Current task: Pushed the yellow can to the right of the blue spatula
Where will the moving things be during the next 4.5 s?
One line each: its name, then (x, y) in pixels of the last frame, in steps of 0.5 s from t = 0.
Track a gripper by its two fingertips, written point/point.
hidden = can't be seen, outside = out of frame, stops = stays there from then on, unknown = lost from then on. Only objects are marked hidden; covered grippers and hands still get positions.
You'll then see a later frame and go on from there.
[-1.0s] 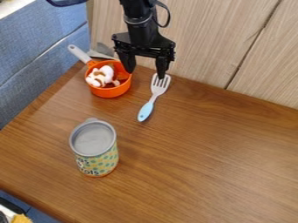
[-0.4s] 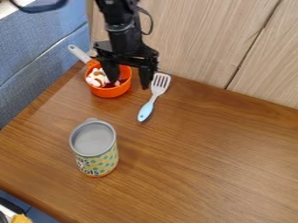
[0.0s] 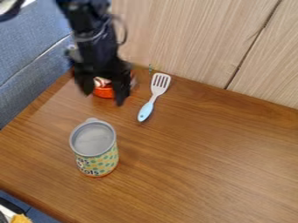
yellow peas and carrots can: (95, 148) (95, 148) (96, 146) (101, 143) (110, 137) (131, 132) (153, 126) (173, 121) (184, 117) (184, 117)
black robot gripper: (87, 95)/(119, 105) (47, 140)/(82, 152) (35, 161)/(69, 172) (52, 165)/(81, 181) (74, 160)/(98, 178) (100, 153)/(121, 171) (121, 145)/(142, 163) (141, 137)/(162, 154) (147, 127)/(168, 144) (130, 115)/(153, 132)

